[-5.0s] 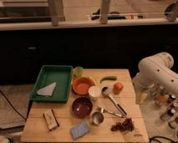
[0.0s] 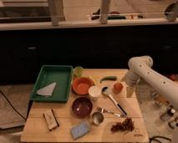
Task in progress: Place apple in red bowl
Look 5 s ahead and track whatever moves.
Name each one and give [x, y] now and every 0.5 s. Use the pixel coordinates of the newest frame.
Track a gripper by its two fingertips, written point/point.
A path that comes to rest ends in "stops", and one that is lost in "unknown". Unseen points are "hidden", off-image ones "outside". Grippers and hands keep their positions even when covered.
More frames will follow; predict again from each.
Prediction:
robot's right gripper: [128, 98]/[122, 83] [128, 96]/[121, 82] [128, 95]/[120, 81] [128, 94]/[120, 80] [127, 94]/[119, 80] [127, 95]/[119, 81] [128, 96]/[120, 82] [129, 96]/[121, 82] [127, 96]/[119, 82] [126, 96]/[117, 82] [124, 96]/[115, 82]

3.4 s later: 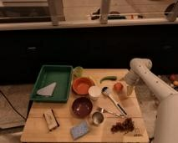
red apple: [118, 87] [118, 87] [118, 87] [118, 87] [118, 88] [118, 88] [116, 87] [114, 86] [112, 85] [109, 84] [107, 82]
robot's right gripper: [128, 96]/[120, 82] [127, 96]/[118, 82] [126, 96]/[118, 82] [124, 96]/[116, 82] [122, 95]/[115, 85] [119, 91]/[117, 88] [118, 89]/[117, 88] [118, 84]/[118, 83] [114, 82]/[113, 81] [111, 81]/[111, 80] [107, 80]/[107, 80]

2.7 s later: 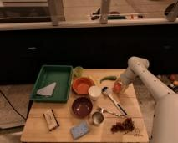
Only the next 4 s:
red apple: [117, 88] [115, 87] [113, 85] [111, 84] [109, 83] [106, 82] [104, 81] [102, 79] [100, 78]
robot's right gripper: [118, 90]/[117, 89] [118, 87]/[117, 86] [118, 82]/[118, 81] [112, 81]/[112, 80] [109, 81]/[108, 80] [105, 81]/[105, 80] [103, 81]/[103, 80] [101, 81]/[100, 80] [99, 81]/[99, 81]

